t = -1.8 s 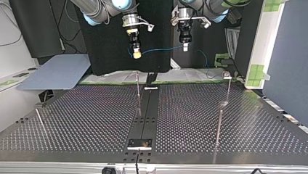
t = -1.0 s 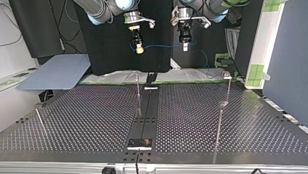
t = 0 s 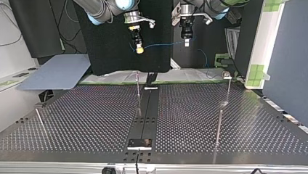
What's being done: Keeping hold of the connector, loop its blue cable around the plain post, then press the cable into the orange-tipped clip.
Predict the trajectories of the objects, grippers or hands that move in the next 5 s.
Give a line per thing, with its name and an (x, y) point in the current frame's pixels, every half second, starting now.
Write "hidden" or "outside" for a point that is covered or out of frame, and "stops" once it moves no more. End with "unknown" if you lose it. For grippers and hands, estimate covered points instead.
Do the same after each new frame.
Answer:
blue cable with connector: (177, 45) (179, 52) (181, 59) (184, 70) (186, 78) (191, 88) (199, 103) (206, 117) (211, 123) (212, 122) (207, 119)
robot's left gripper: (187, 46) (187, 49) (191, 62) (199, 74) (211, 79) (227, 92) (239, 111) (247, 129) (256, 135) (261, 133) (237, 126)
robot's right gripper: (140, 50) (139, 51) (142, 64) (136, 81) (126, 93) (128, 97) (137, 105) (142, 116) (147, 123) (152, 118) (154, 105)

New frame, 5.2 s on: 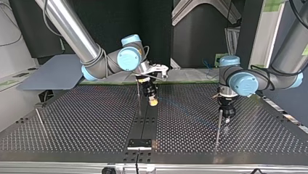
blue cable with connector: (205, 117) (201, 116) (199, 112) (198, 110) (197, 108) (195, 106) (192, 102) (191, 99) (193, 98) (195, 96) (195, 95)
robot's right gripper: (154, 100) (154, 92) (155, 82) (154, 78) (150, 73) (143, 64) (133, 51) (136, 44) (134, 47) (127, 50) (121, 57)

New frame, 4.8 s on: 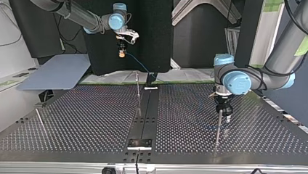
robot's left gripper: (225, 120) (225, 120) (224, 119) (223, 119) (225, 117) (234, 117) (230, 116) (231, 113) (235, 111) (231, 105) (242, 106)
robot's right gripper: (123, 53) (119, 61) (119, 66) (120, 63) stops

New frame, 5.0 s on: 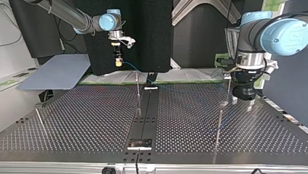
robot's left gripper: (242, 106) (261, 113) (237, 112) (225, 101) (225, 99) (236, 97) (239, 96) (230, 101) (206, 113) (190, 119) (194, 116)

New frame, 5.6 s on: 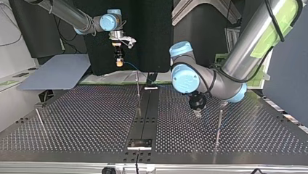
robot's left gripper: (201, 112) (199, 106) (199, 103) (195, 98) (192, 95) (182, 93) (173, 89) (161, 83) (153, 82) (146, 81) (142, 83)

